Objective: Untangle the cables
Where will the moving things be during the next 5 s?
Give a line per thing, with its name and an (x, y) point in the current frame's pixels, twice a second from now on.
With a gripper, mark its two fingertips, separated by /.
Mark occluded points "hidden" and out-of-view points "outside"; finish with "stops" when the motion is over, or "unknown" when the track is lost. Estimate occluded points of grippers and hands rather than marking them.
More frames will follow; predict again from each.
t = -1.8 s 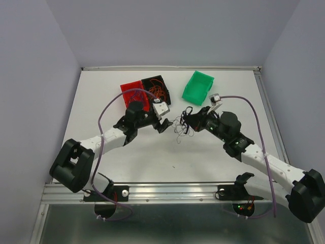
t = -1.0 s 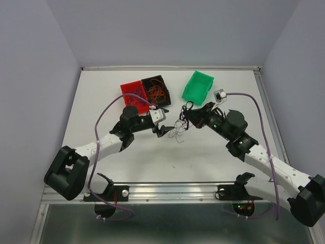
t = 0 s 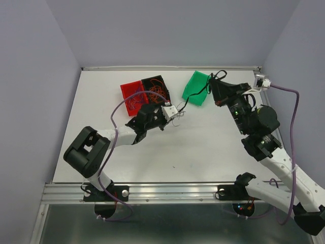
thick black cable: (206, 86) (209, 81) (204, 62) (204, 75) (200, 90) (197, 90) (197, 91) (197, 91) (195, 99) (192, 109) (191, 112)
thin black wire: (178, 113) (176, 111) (170, 102) (166, 99) (166, 99) (167, 97) (177, 71) (183, 67) (184, 74) (186, 83) (187, 85)
green plastic bin: (198, 88) (198, 88) (198, 88) (198, 88) (200, 88) (200, 90) (199, 90) (199, 90) (197, 98) (194, 107) (193, 111)
robot's left gripper: (174, 117)/(174, 117) (169, 116)/(169, 116) (165, 108)/(165, 108) (161, 104)/(161, 104) (160, 105)/(160, 105) (163, 104)/(163, 104) (174, 78)/(174, 78) (181, 73)/(181, 73) (183, 73)/(183, 73) (187, 86)/(187, 86) (183, 91)/(183, 91)
robot's right gripper: (210, 78)/(211, 78) (205, 64)/(205, 64) (206, 50)/(206, 50) (205, 66)/(205, 66) (197, 90)/(197, 90) (193, 88)/(198, 90) (200, 79)/(209, 82) (207, 91)/(217, 94) (211, 98)/(213, 99) (200, 116)/(206, 118) (202, 112)/(214, 118)

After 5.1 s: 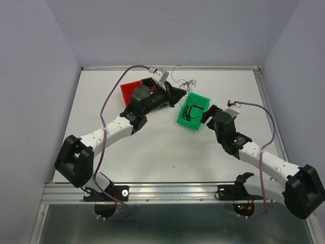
thin black wire: (187, 84) (197, 91) (192, 105) (199, 110) (198, 111) (195, 111) (192, 110) (192, 110) (192, 110) hidden (192, 111)
robot's left gripper: (186, 91)/(186, 91) (198, 96)/(198, 96) (191, 105)/(191, 105) (196, 113)/(196, 113) (188, 114)/(196, 118) (184, 100)/(194, 106) (156, 91)/(169, 100) (152, 94)/(164, 103) (153, 95)/(164, 104) (152, 95)/(164, 104) (149, 93)/(162, 102)
robot's right gripper: (204, 113)/(217, 118) (213, 113)/(225, 120) (217, 115)/(229, 122) (217, 115)/(229, 123) (217, 116)/(229, 123) (213, 119)/(224, 124) (201, 105)/(211, 108) (202, 105)/(202, 105) (192, 105)/(192, 105) (192, 106)/(193, 107) (194, 97)/(209, 102)

